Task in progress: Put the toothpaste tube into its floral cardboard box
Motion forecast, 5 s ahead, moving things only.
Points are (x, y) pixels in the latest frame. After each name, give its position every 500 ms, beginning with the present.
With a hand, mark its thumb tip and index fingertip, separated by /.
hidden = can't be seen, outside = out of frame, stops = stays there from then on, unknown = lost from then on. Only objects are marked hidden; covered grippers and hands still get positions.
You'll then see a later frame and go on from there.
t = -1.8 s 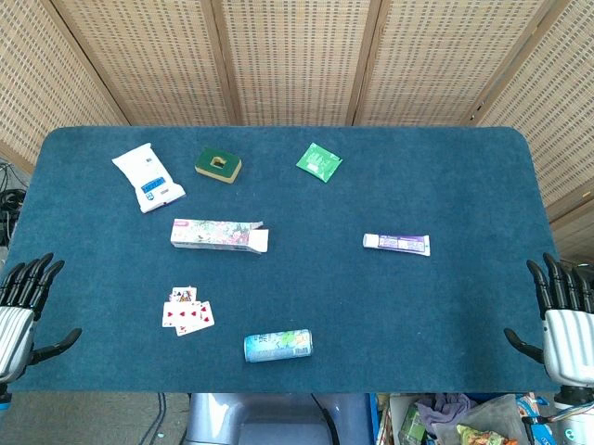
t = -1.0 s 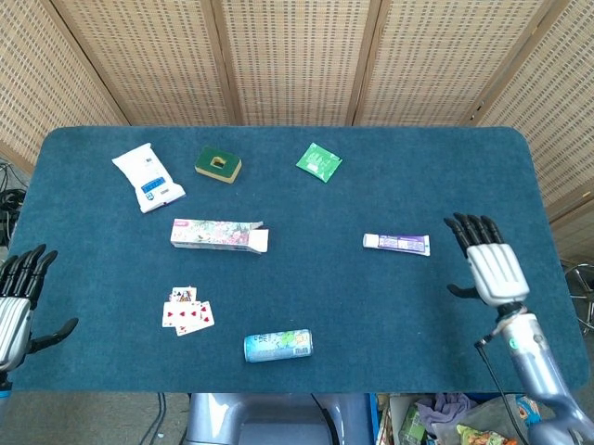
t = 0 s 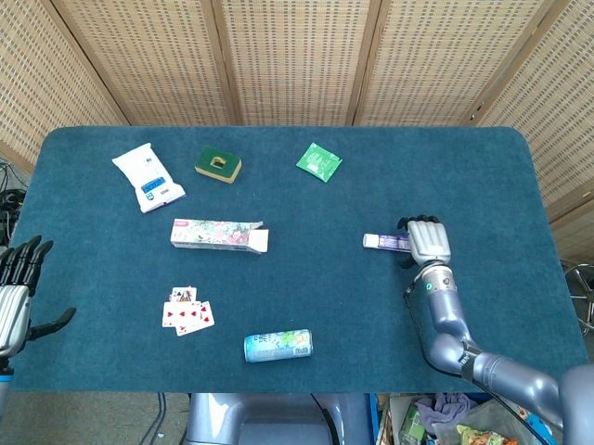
purple toothpaste tube: (396, 244) (396, 244) (396, 244) (398, 243) (407, 242) (419, 240) (423, 237) (428, 235) (432, 238) (433, 242) (439, 244)
floral cardboard box: (219, 235) (219, 235) (219, 235) (219, 235) (219, 235) (219, 235) (219, 235) (219, 235) (229, 235) (273, 229) (316, 235)
left robot hand: (75, 309)/(52, 242) (74, 307)/(51, 240) (74, 306)/(51, 238) (82, 299)/(63, 232) (112, 268)/(113, 204) (156, 249)/(169, 192) (190, 250)/(208, 197) (213, 254)/(232, 210) (225, 251)/(238, 216) (266, 244)/(280, 210) (306, 251)/(323, 217)
right robot hand: (401, 264)/(399, 226) (404, 260)/(402, 228) (406, 256)/(404, 230) (408, 253)/(406, 231) (419, 251)/(416, 230) (431, 250)/(428, 229) (435, 247)/(433, 226) (440, 246)/(438, 225) (444, 248)/(442, 227) (446, 252)/(444, 231) (453, 254)/(450, 233)

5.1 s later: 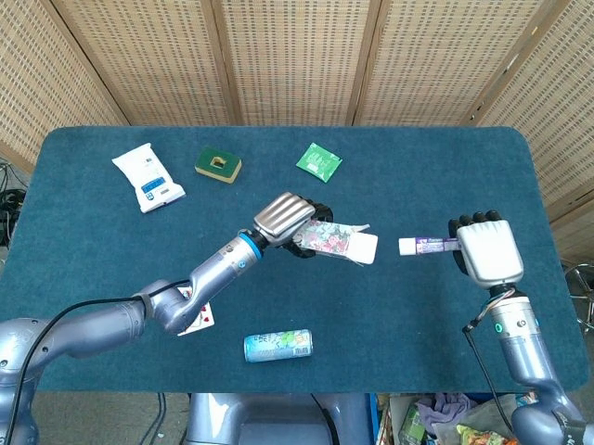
purple toothpaste tube: (440, 245) (444, 248) (439, 253) (427, 251) (417, 245) (406, 243) (387, 242) hidden hidden hidden hidden
floral cardboard box: (324, 237) (333, 236) (342, 235) (345, 236) (344, 237) (355, 238) (364, 240) (370, 240) (379, 228) (365, 220) (297, 232)
left robot hand: (314, 253)/(331, 219) (322, 251)/(342, 217) (332, 251)/(352, 217) (334, 252)/(354, 217) (336, 253)/(354, 218) (347, 254)/(364, 219) (357, 257)/(370, 220) (373, 256)/(378, 218) (381, 245)/(379, 206) (364, 237)/(363, 198) (295, 248)/(301, 213)
right robot hand: (455, 254)/(452, 234) (459, 257)/(457, 237) (454, 262)/(451, 242) (443, 260)/(440, 240) (435, 253)/(432, 233) (425, 250)/(421, 230) (420, 248)/(410, 220) (421, 243)/(407, 196) (454, 237)/(441, 171) (500, 228)/(494, 156) (522, 232)/(527, 163)

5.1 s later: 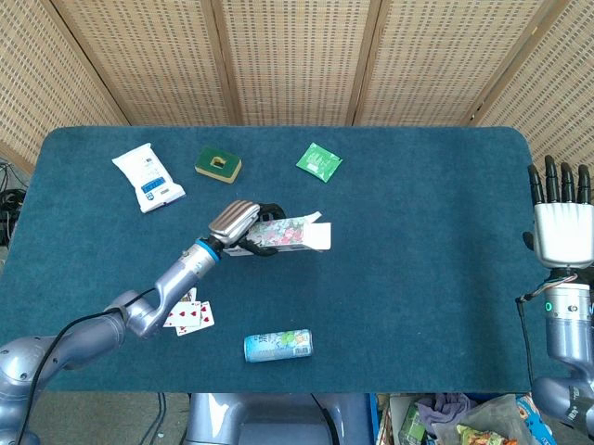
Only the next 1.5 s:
floral cardboard box: (278, 235) (257, 247) (249, 251) (249, 251)
left robot hand: (277, 251)/(284, 218) (254, 261)/(264, 229) (248, 267)/(265, 223) (217, 255)/(228, 198)
right robot hand: (524, 235)/(532, 166) (523, 242)/(529, 174) (521, 244)/(527, 176) (507, 255)/(516, 189)

